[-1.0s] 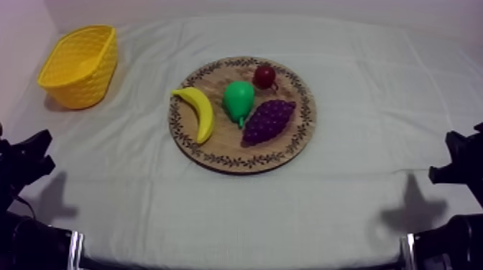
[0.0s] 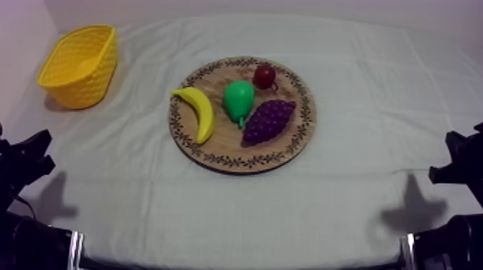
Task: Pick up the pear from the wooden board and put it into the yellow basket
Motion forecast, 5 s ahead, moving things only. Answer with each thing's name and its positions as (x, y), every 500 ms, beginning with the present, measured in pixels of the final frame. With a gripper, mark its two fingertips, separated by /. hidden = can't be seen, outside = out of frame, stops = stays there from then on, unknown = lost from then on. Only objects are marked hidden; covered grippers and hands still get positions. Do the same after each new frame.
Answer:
green pear: (239, 101) (239, 101) (239, 101) (239, 101) (239, 101) (239, 101) (239, 101) (239, 101) (239, 101) (231, 94) (188, 61)
left gripper: (46, 130)/(51, 137) (35, 121)/(40, 128) (2, 57)/(6, 66) outside outside (196, 53)/(223, 54) (196, 64)/(247, 66) (203, 77)/(253, 77) (214, 91)/(255, 91) (214, 95)/(248, 95) (172, 61)/(206, 59)

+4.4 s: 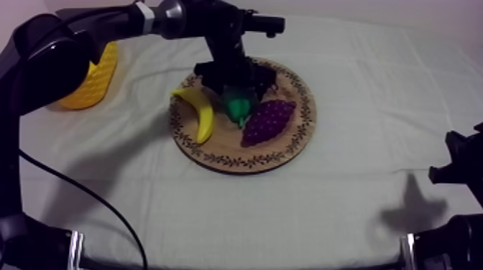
green pear: (239, 101) (197, 67) (155, 34) (112, 13) (68, 44) (69, 59) (82, 67) (94, 64) stops
left gripper: (223, 102)/(257, 102) (181, 68)/(214, 66) (139, 34)/(172, 31) (97, 13)/(129, 8) (55, 43)/(81, 36) (48, 55)/(77, 48) (50, 58)/(78, 52) (49, 40)/(55, 41) (25, 42)/(26, 51) (11, 76)/(15, 83) (21, 98)/(26, 105)

